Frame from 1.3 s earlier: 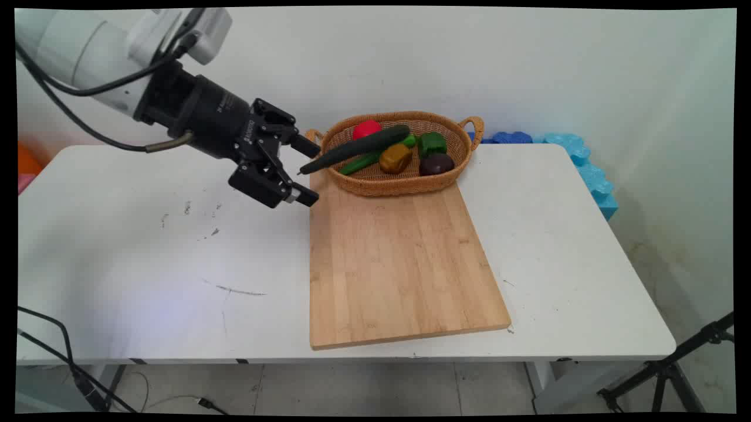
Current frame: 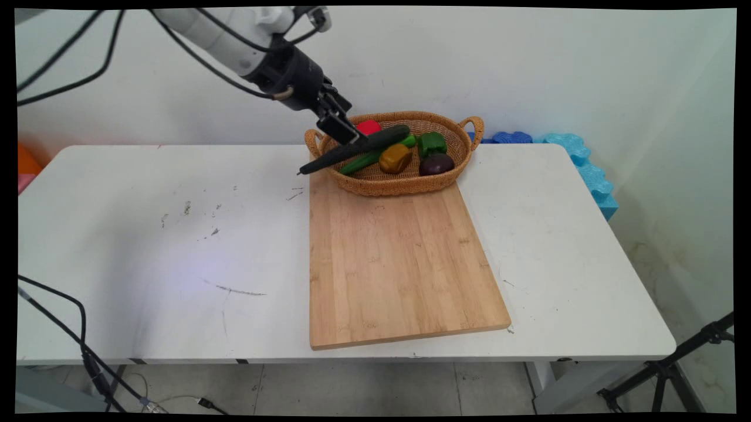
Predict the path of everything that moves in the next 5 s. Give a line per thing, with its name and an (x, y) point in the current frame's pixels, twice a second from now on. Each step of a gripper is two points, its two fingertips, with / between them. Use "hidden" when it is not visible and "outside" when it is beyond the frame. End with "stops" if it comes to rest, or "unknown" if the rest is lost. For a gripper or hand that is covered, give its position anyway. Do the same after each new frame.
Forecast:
dark green cucumber: (358, 147) (358, 147) (358, 147) (358, 147) (360, 147) (361, 147) (365, 144) (374, 138) (383, 131) (384, 147) (383, 183)
robot gripper: (356, 141)/(349, 108) (359, 142)/(349, 115) (363, 145)/(353, 122) (366, 148)/(356, 128) (366, 148)/(357, 132) (365, 149)/(357, 136) (367, 147)/(361, 136) (371, 143)/(370, 132) (375, 138)/(378, 127) (374, 154)/(380, 142) (373, 190)/(381, 178)

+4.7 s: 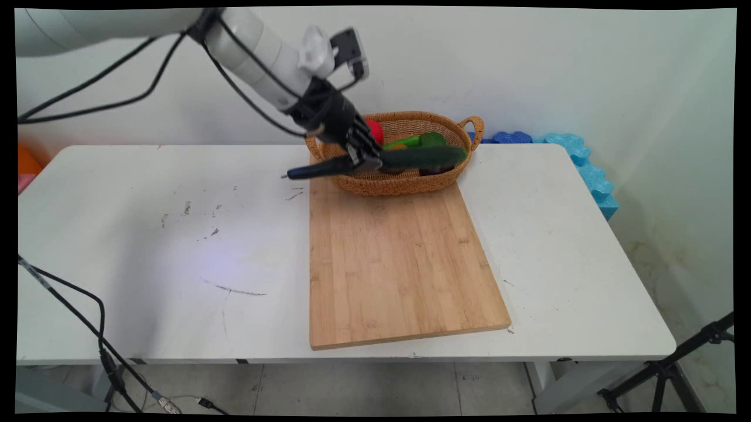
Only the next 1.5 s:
dark green cucumber: (381, 161) (384, 193) (385, 212) (388, 223)
robot gripper: (371, 168)/(378, 155) (374, 201)/(383, 189) (375, 219)/(383, 206) (378, 231)/(386, 206)

